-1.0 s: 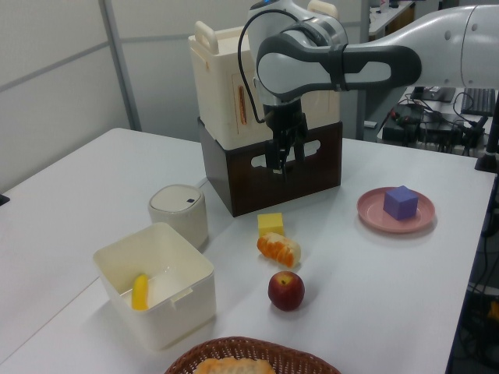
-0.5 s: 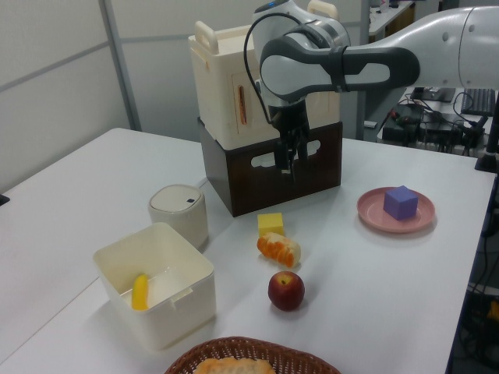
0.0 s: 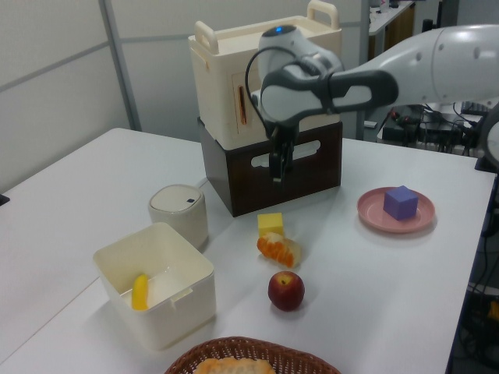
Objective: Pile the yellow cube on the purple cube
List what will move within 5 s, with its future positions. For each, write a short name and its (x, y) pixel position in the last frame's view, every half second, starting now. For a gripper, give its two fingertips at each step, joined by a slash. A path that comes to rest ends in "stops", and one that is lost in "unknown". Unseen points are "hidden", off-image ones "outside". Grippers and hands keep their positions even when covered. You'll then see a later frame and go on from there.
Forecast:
yellow cube: (271, 226) (271, 226) (271, 226) (271, 228) (271, 228) (271, 228) (271, 228) (271, 220) (292, 201) (345, 179) (379, 173)
gripper: (288, 166)/(279, 186) (277, 196)/(269, 217) (271, 207)/(264, 227) (269, 217)/(267, 223) (272, 203)/(266, 222) (277, 206)/(271, 228) (278, 217)/(272, 238) (276, 221)/(271, 234) (299, 195)/(293, 207) (354, 173)/(349, 184) (388, 168)/(384, 177)

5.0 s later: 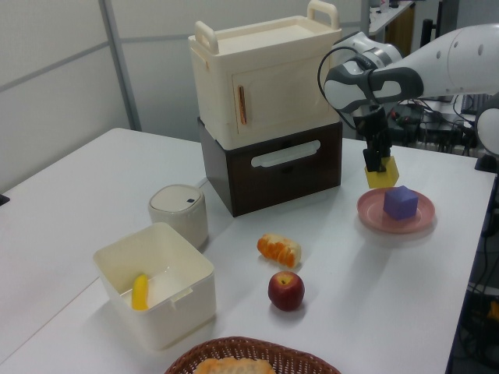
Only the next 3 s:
yellow cube: (381, 172) (388, 164) (397, 175) (397, 184) stops
gripper: (388, 167)/(384, 177) (396, 156)/(392, 166) (404, 171)/(400, 182) (404, 178)/(400, 189) (404, 166)/(397, 184) (388, 137)/(382, 155) (338, 133)/(330, 151)

